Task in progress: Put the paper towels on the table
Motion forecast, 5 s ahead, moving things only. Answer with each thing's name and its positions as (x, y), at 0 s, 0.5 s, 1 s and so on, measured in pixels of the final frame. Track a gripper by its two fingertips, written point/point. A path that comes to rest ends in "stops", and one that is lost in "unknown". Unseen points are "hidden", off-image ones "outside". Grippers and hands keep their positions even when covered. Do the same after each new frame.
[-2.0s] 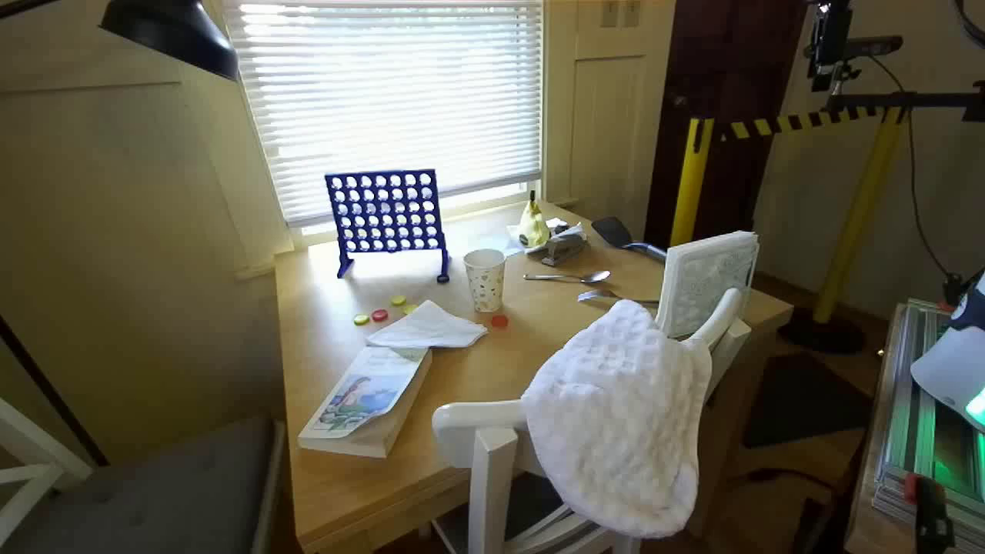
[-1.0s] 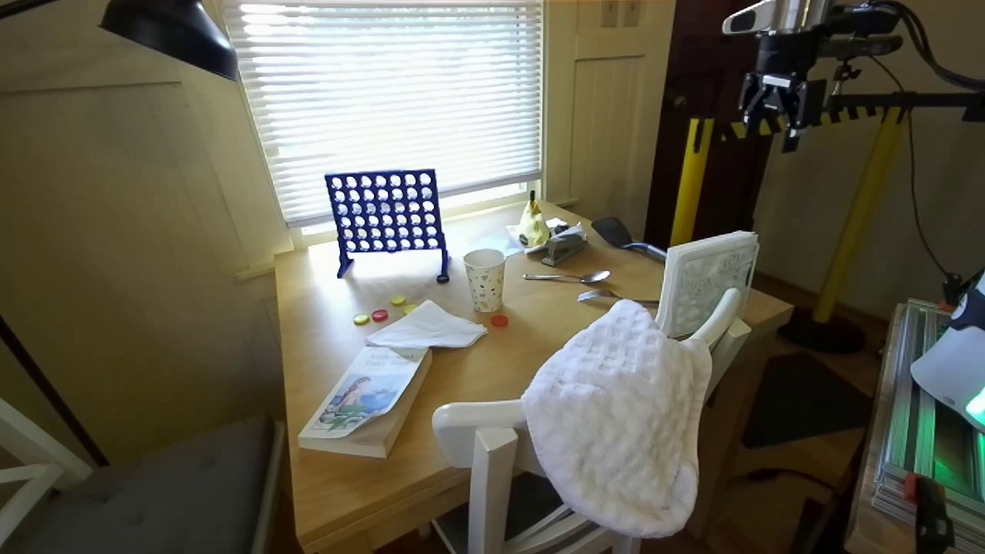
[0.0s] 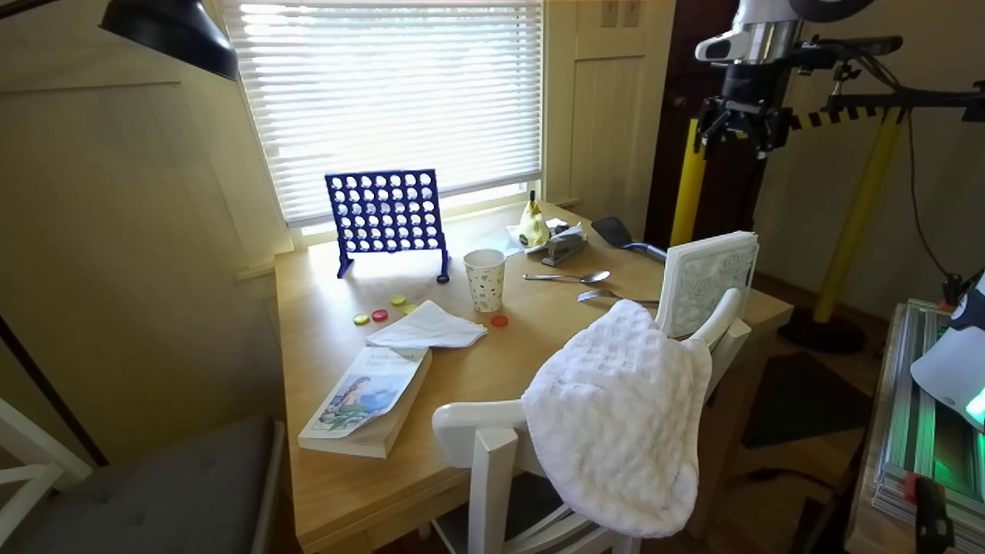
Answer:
gripper: (709, 158)/(750, 171) (680, 195)/(722, 204) (661, 224)/(702, 229) (665, 234)/(708, 235) (667, 233)/(709, 235) (666, 232)/(707, 234) (664, 233)/(704, 236) stops

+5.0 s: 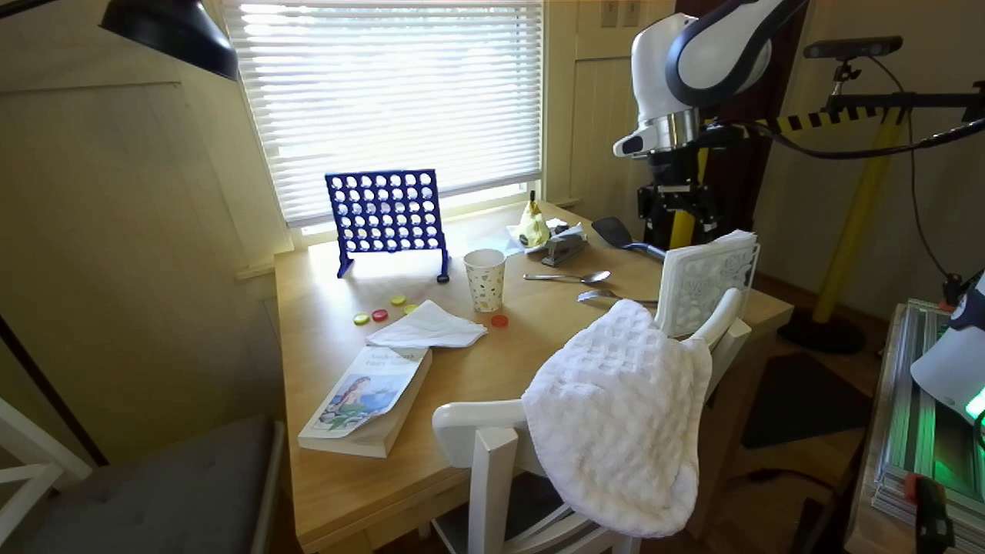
gripper: (661, 240)/(704, 243) (659, 238)/(701, 242) (664, 235)/(705, 241) (665, 232)/(704, 240) (663, 235)/(706, 240) (666, 236)/(701, 240) (680, 241)/(690, 243) (679, 234)/(698, 235) (678, 228)/(707, 228) (689, 236)/(705, 235) (704, 237)/(706, 237)

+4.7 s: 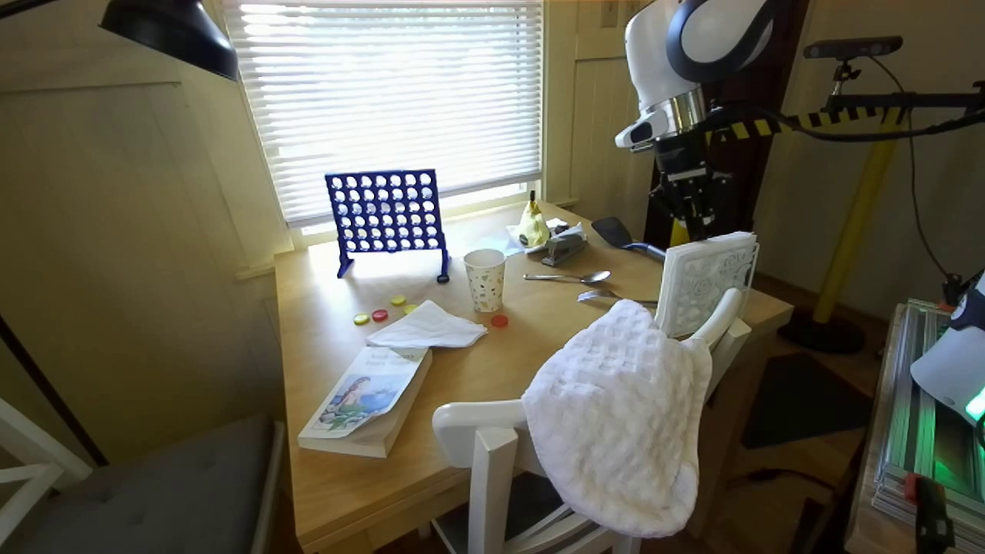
gripper: (695, 237)/(705, 237) (706, 237)/(707, 237) (703, 230)/(704, 229) (692, 221)/(709, 220) (692, 231)/(716, 228) (700, 237)/(714, 235) (709, 239)/(709, 239) (707, 235)/(707, 235) (698, 220)/(702, 220) (683, 220)/(717, 216) (678, 226)/(728, 219)

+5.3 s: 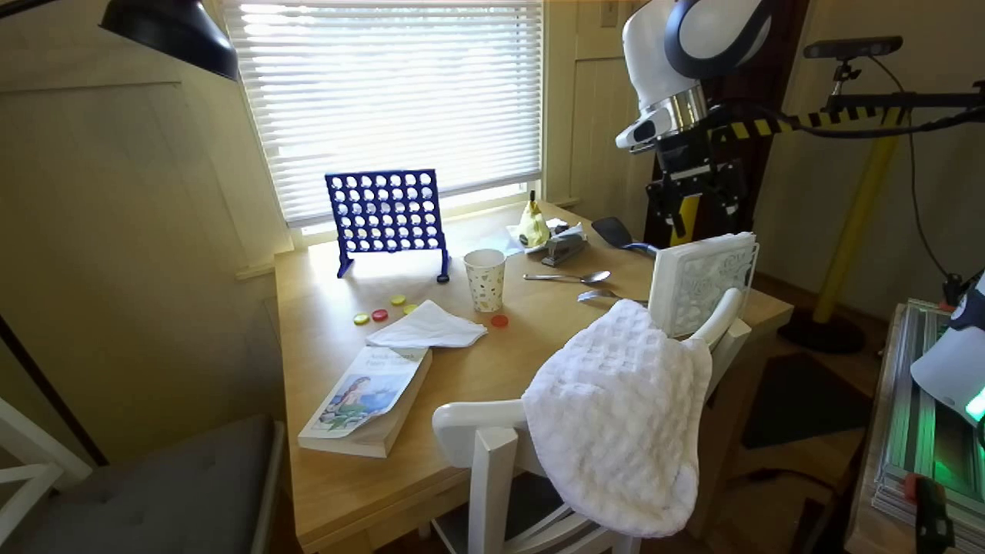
white paper towels: (699, 283) (697, 283) (695, 283) (692, 276) (687, 248) (674, 186) (666, 151) (662, 175) (656, 204) (648, 209) (613, 202)
gripper: (683, 234)/(727, 228) (692, 244)/(725, 239) (705, 245)/(711, 244) (703, 238)/(706, 238) (697, 209)/(700, 208) (693, 139)/(696, 139) (687, 87)/(689, 87) (679, 130)/(682, 131) (667, 167)/(669, 168) (665, 168)/(667, 168) (624, 161)/(626, 162)

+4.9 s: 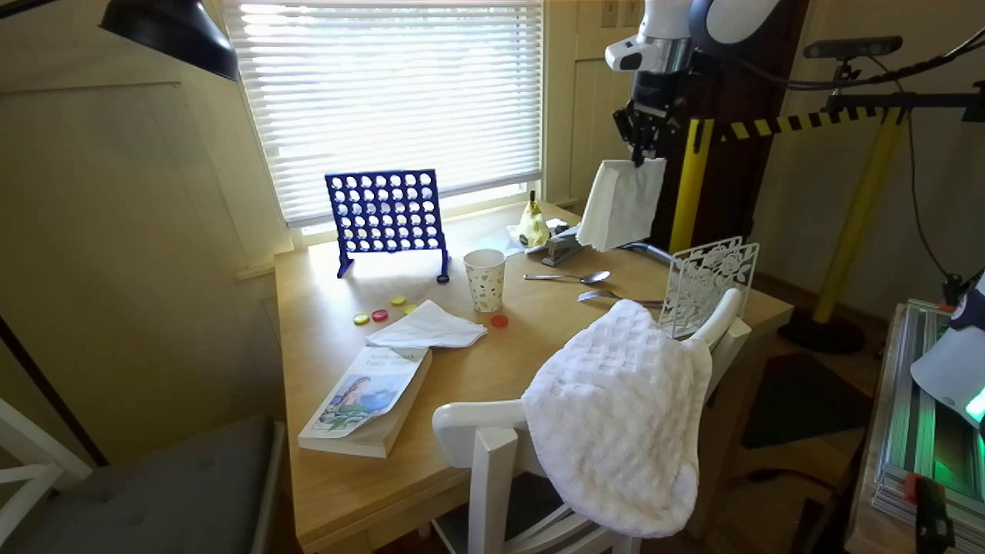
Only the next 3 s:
white paper towels: (622, 203) (591, 199) (566, 209) (556, 241) (563, 262) (576, 274) (586, 283)
gripper: (635, 163)/(637, 163) (598, 158)/(600, 159) (572, 166)/(574, 167) (558, 214)/(559, 215) (572, 241)/(576, 242) (581, 205)/(606, 208) (555, 182)/(599, 184)

